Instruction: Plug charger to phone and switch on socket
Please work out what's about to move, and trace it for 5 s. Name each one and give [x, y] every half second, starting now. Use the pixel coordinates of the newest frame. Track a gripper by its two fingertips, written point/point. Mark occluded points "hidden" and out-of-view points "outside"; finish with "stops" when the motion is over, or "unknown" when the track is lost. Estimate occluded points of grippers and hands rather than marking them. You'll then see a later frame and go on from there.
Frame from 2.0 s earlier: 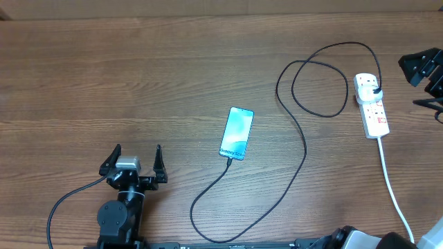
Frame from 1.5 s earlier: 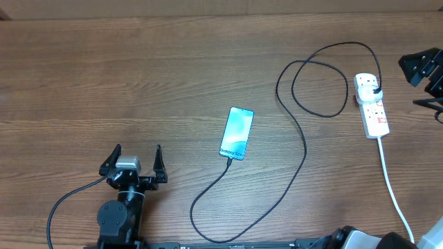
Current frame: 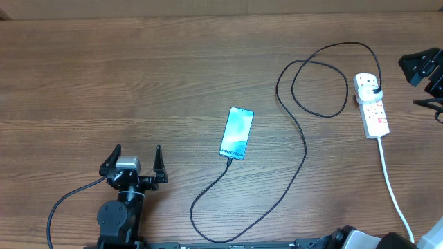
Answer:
robot's right gripper: [403, 62]/[434, 83] [403, 62]/[434, 83] [403, 62]/[434, 83] [403, 62]/[434, 83] [403, 62]/[434, 83] [403, 62]/[434, 83] [403, 62]/[434, 83] [403, 62]/[434, 83] [403, 62]/[434, 83] [412, 50]/outside [394, 42]/[438, 45]

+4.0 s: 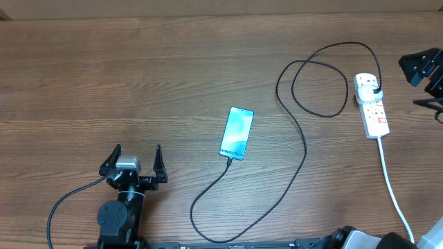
robot's right gripper: [403, 62]/[434, 83] [412, 50]/outside [394, 42]/[438, 45] [329, 90]/[369, 77] [311, 127]/[350, 112] [311, 137]/[352, 122] [309, 142]/[348, 128] [302, 147]/[337, 135] stops

